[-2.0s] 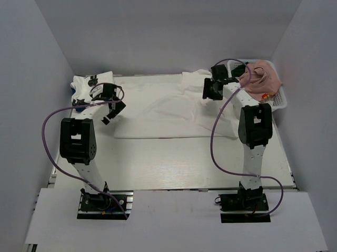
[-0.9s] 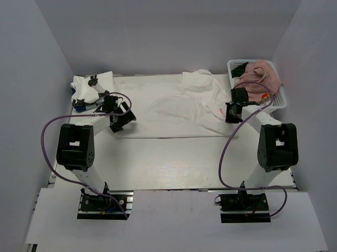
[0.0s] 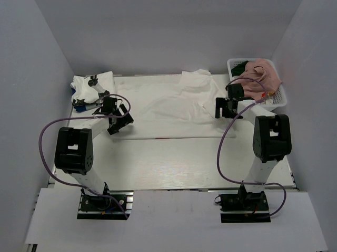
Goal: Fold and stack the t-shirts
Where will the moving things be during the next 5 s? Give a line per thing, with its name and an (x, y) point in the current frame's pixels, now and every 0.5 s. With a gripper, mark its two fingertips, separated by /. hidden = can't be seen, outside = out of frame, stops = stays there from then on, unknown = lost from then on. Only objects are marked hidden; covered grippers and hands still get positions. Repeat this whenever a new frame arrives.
white t-shirt with red Coca-Cola print: (175, 106) (175, 107) (174, 117) (175, 133) stops
robot's left gripper: (118, 130)/(131, 122) (123, 130)/(136, 122) (123, 146)/(135, 138) (116, 149)/(128, 138) (109, 121)/(122, 112) (113, 114)/(123, 109) (113, 111)/(121, 106) (119, 108)/(119, 108) (119, 109)/(119, 109) (119, 112)/(119, 112) (116, 112)/(116, 112)
robot's right gripper: (217, 117)/(232, 118) (199, 119)/(213, 119) (201, 138)/(215, 138) (203, 142)/(217, 142) (197, 96)/(212, 96) (200, 90)/(214, 90) (201, 92)/(214, 91) (199, 89)/(212, 88) (198, 90)/(204, 89) (199, 89)/(199, 89) (201, 87)/(201, 87)

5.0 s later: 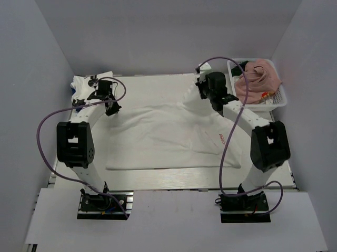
white t-shirt with red Coca-Cola print: (175, 134) (174, 136) (173, 139) (172, 147) stops
robot's left gripper: (116, 112)/(116, 112) (111, 109)/(111, 109) (111, 111)/(111, 111) (108, 130)/(108, 130) (99, 156)/(111, 142) (109, 146)/(120, 134) (117, 142)/(117, 142) (114, 119)/(114, 119) (105, 159)/(113, 149) (101, 155)/(111, 141) (108, 147)/(119, 135)
robot's right gripper: (201, 87)/(201, 87) (213, 101)/(213, 101) (213, 106)/(213, 106) (216, 128)/(216, 128) (214, 146)/(230, 149) (214, 135)/(230, 140) (206, 129)/(220, 131) (217, 124)/(217, 124) (223, 132)/(223, 132) (225, 145)/(241, 151) (202, 138)/(217, 137)

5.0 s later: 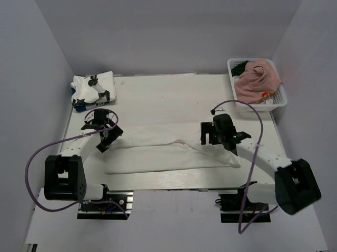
white t-shirt with red Coca-Cola print: (172, 147) (172, 147) (172, 147) (170, 144) (160, 140) (160, 140) (164, 139) (174, 133) (180, 130) stops
robot's left gripper: (108, 147)/(119, 136) (109, 151)/(121, 140) (110, 123)/(124, 113) (123, 152)/(139, 148) (142, 177)/(159, 175) (146, 160)/(162, 163) (161, 158)/(176, 162) (177, 152)/(191, 156) (154, 164)/(170, 165) (160, 185)/(170, 186) (157, 181)/(166, 181)
robot's right gripper: (202, 138)/(217, 137) (198, 141)/(213, 140) (202, 139)/(217, 141) (203, 141)/(218, 145) (175, 100)/(188, 99) (176, 102)/(188, 100) (173, 99)/(185, 98) (177, 95)/(189, 94) (193, 115)/(207, 114) (202, 167)/(215, 169) (199, 178)/(211, 181)

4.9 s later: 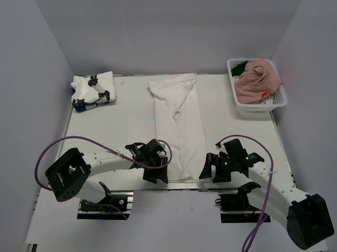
white t-shirt with red Coca-Cola print: (180, 130) (180, 130) (178, 135) (175, 122) (176, 115) (176, 112) (176, 112) (176, 112) (176, 112) (175, 113) (174, 132)
robot's left gripper: (156, 182)/(167, 182) (167, 181)/(167, 181) (163, 189)/(163, 189) (163, 148)/(163, 148) (162, 116)/(162, 116) (160, 115)/(161, 114) (144, 119)/(160, 116) (137, 130)/(153, 126) (147, 137)/(159, 134) (157, 142)/(158, 141) (153, 165)/(153, 165)
robot's right gripper: (199, 178)/(212, 181) (204, 181)/(205, 182) (204, 183)/(204, 183) (197, 142)/(197, 142) (193, 114)/(193, 114) (191, 111)/(191, 111) (181, 115)/(194, 116) (166, 107)/(177, 110) (187, 116)/(200, 119) (200, 141)/(200, 141) (201, 163)/(201, 163)

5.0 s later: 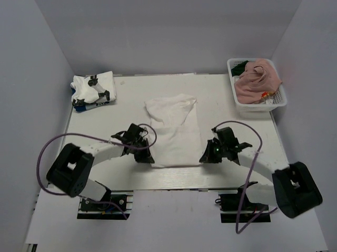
white t-shirt with red Coca-Cola print: (174, 131) (172, 146) (172, 146) (172, 146) (172, 146) (172, 144) (172, 137) (172, 133) stops
robot's left gripper: (154, 162)/(154, 162) (134, 140)/(150, 135) (133, 117)/(145, 115) (143, 118)/(152, 125) (145, 119)/(151, 125) (149, 119)/(149, 119) (159, 107)/(159, 107) (165, 99)/(171, 103) (164, 86)/(176, 91) (133, 127)/(149, 124) (141, 154)/(144, 153)
robot's right gripper: (201, 160)/(201, 160) (193, 146)/(205, 143) (182, 142)/(194, 136) (180, 149)/(191, 143) (179, 151)/(189, 145) (178, 153)/(188, 147) (177, 157)/(187, 150) (172, 155)/(182, 148) (174, 156)/(183, 148) (182, 159)/(193, 150) (182, 174)/(193, 168)

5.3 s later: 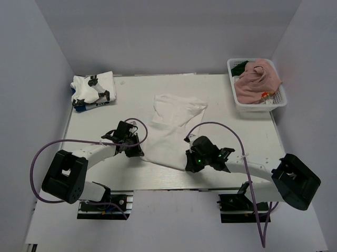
white t-shirt with red Coca-Cola print: (172, 133) (173, 128) (175, 118) (177, 110) (178, 106) (177, 108) (175, 120) (173, 137) stops
robot's left gripper: (144, 155)/(144, 155) (147, 143)/(147, 143) (152, 102)/(152, 102) (156, 86)/(156, 86) (154, 86)/(166, 81) (162, 91)/(174, 88) (157, 121)/(169, 118) (152, 126)/(166, 124) (152, 121)/(166, 118) (145, 113)/(160, 110) (140, 129)/(155, 126)
robot's right gripper: (186, 169)/(186, 169) (188, 154)/(188, 154) (201, 117)/(201, 117) (202, 99)/(202, 99) (196, 93)/(210, 96) (181, 96)/(194, 98) (180, 121)/(192, 122) (177, 133)/(189, 132) (179, 121)/(192, 122) (180, 115)/(193, 116) (185, 116)/(198, 115)

